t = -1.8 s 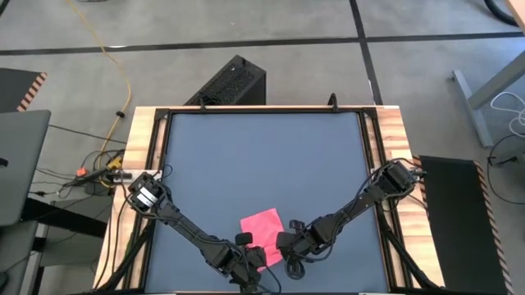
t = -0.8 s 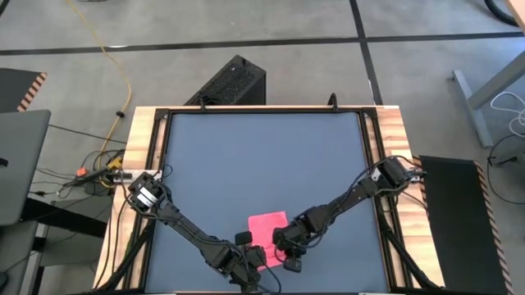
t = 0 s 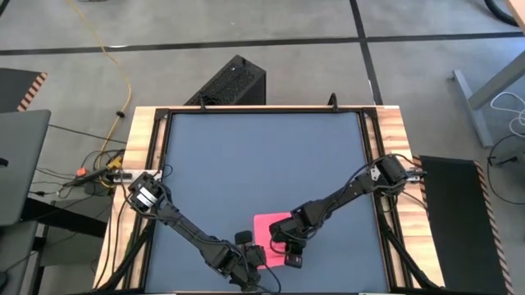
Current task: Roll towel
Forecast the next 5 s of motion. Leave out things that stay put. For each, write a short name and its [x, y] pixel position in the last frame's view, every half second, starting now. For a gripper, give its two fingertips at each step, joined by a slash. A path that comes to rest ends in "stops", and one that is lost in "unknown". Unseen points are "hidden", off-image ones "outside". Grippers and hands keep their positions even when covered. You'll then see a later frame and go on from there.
robot's left gripper: [255, 258]/[255, 263] [258, 268]/[258, 274] [259, 270]/[258, 274] [264, 267]/[263, 272] [266, 266]/[265, 270] [267, 265]/[266, 269] [263, 264]/[263, 268] stops
robot's right gripper: [292, 260]/[292, 259] [291, 255]/[291, 254] [291, 254]/[291, 253] [292, 253]/[292, 252] [291, 253]/[292, 252] [291, 252]/[291, 251] [290, 251]/[290, 250] [290, 252]/[290, 250] [291, 251]/[291, 250] [286, 251]/[286, 247] [287, 258]/[287, 246]

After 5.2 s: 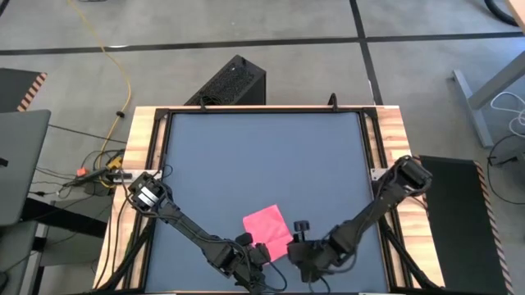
pink towel: [269, 234] [269, 234] [269, 235] [268, 235] [270, 237] [276, 241] [280, 245] [279, 247] [277, 246] [273, 244] [271, 243]
robot's right gripper: [288, 256]/[287, 244] [290, 256]/[288, 245] [291, 258]/[289, 248] [288, 250]/[287, 242] [292, 252]/[292, 252] [297, 262]/[297, 262] [299, 267]/[299, 267] [293, 268]/[293, 268] [295, 261]/[296, 260] [292, 251]/[292, 250] [291, 251]/[292, 245]

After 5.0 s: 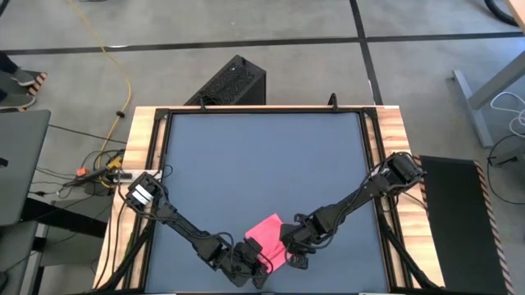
robot's right gripper: [291, 251]/[292, 245] [290, 248]/[289, 237] [294, 266]/[292, 256] [291, 262]/[290, 252] [291, 260]/[289, 250] [289, 252]/[287, 242] [291, 251]/[288, 242] [294, 254]/[292, 245] [292, 249]/[292, 248] stops

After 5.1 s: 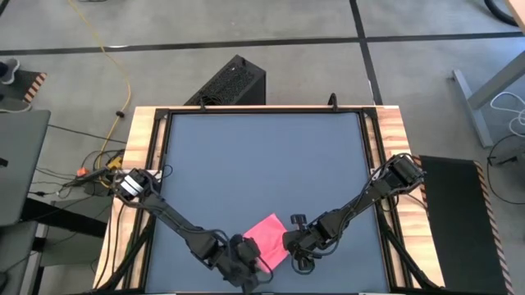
pink towel: [271, 243] [271, 243] [271, 243] [271, 242] [271, 240] [272, 240] [272, 241] [273, 243] [274, 246] [276, 251] [275, 254]
robot's left gripper: [259, 266]/[261, 272] [269, 259]/[270, 266] [274, 276]/[273, 283] [275, 267]/[274, 274] [266, 262]/[267, 269] [267, 261]/[268, 268] [268, 259]/[268, 261] [269, 270]/[269, 270] [269, 273]/[269, 273] [272, 276]/[272, 276] [272, 280]/[272, 280]
robot's right gripper: [292, 249]/[291, 246] [292, 248]/[291, 246] [291, 248]/[291, 245] [291, 249]/[291, 246] [292, 249]/[291, 247] [292, 250]/[291, 247] [291, 250]/[291, 247] [293, 250]/[293, 249] [298, 261]/[298, 260] stops

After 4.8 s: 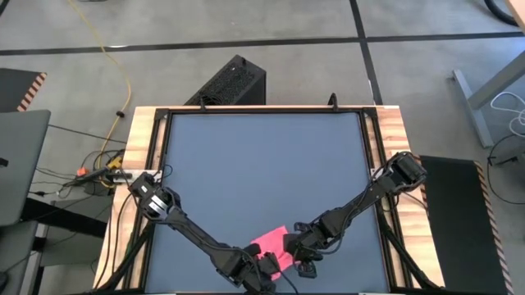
pink towel: [275, 253] [275, 256] [274, 256] [271, 255] [268, 256] stops
robot's left gripper: [272, 278]/[272, 278] [272, 283]/[272, 283] [273, 280]/[273, 280] [267, 275]/[267, 275] [262, 279]/[262, 279] [258, 277]/[258, 277] [254, 280]/[254, 280] [257, 283]/[257, 283] [258, 279]/[258, 279] stops
robot's right gripper: [295, 262]/[294, 261] [300, 264]/[300, 263] [297, 265]/[297, 264] [294, 261]/[294, 261] [290, 258]/[290, 257] [287, 253]/[287, 252] [288, 259]/[288, 258] [286, 257]/[286, 256] [283, 255]/[284, 249] [281, 250]/[281, 243] [284, 265]/[282, 258]

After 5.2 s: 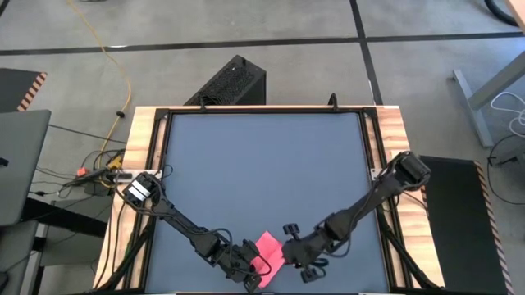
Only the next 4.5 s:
robot's left gripper: [259, 275]/[259, 275] [259, 276]/[259, 276] [259, 276]/[259, 276] [260, 277]/[260, 277] [260, 276]/[260, 276] [257, 278]/[257, 278] [259, 288]/[261, 293] [252, 269]/[257, 276] [249, 262]/[254, 268] [250, 248]/[255, 254]
robot's right gripper: [285, 266]/[283, 259] [284, 262]/[282, 256] [285, 259]/[283, 253] [284, 260]/[282, 254] [285, 258]/[283, 252] [285, 257]/[283, 250] [285, 256]/[283, 250] [283, 253]/[281, 247] stops

